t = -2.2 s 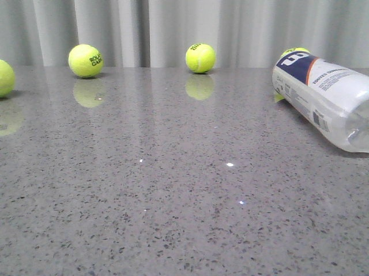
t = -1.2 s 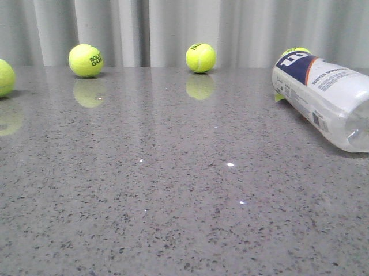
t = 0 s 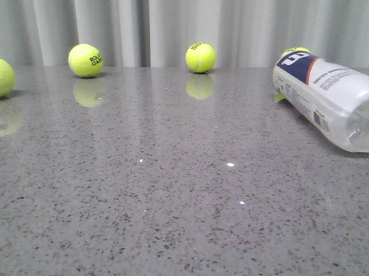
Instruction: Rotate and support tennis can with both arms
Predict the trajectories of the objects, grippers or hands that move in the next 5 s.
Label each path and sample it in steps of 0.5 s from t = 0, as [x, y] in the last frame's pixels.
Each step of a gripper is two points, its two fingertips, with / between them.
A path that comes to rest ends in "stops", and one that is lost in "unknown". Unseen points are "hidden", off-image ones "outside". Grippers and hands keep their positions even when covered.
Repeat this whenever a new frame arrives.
white and blue tennis can: [327, 97] [328, 96] [329, 96] [292, 54] [257, 26] [232, 58] [206, 90] stops
robot's right gripper: outside [318, 37]/[366, 41] [298, 87]/[340, 90] [302, 45]/[338, 47] [220, 37]/[226, 18] [196, 100]/[194, 77] [196, 103]/[194, 76] [194, 96]/[192, 69] [196, 94]/[194, 66] stops

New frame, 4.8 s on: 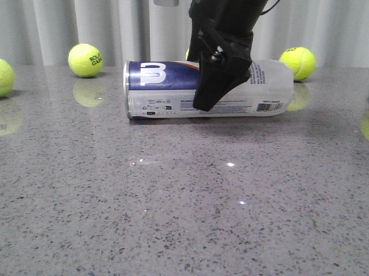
white and blue tennis can: [208, 89] [207, 87] [204, 83] [202, 78] [199, 74] [198, 72] [201, 78] [203, 81] [201, 78] [200, 76] [199, 74]
robot's right gripper: [198, 92]/[195, 65] [199, 78]/[196, 50] [200, 73]/[197, 46] [202, 46]/[207, 20] outside outside outside outside outside outside outside

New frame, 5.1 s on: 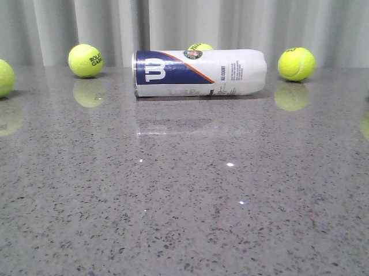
white and blue tennis can: [199, 73] [203, 82] [202, 81] [198, 72] [197, 71] [198, 72] [201, 78] [203, 81] [202, 75] [202, 55] [167, 20]
robot's left gripper: outside outside outside outside outside outside [32, 22]/outside [80, 49]/[99, 16] [142, 70]/[159, 39] [154, 48]/[155, 46] outside

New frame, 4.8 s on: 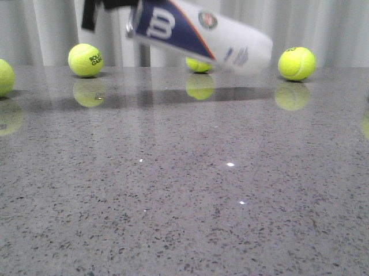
white and blue tennis can: [199, 33] [118, 0] [0, 6] [0, 67] [0, 97] hidden hidden hidden hidden hidden hidden
robot's left gripper: [154, 2]/outside outside outside outside outside outside outside outside outside outside outside

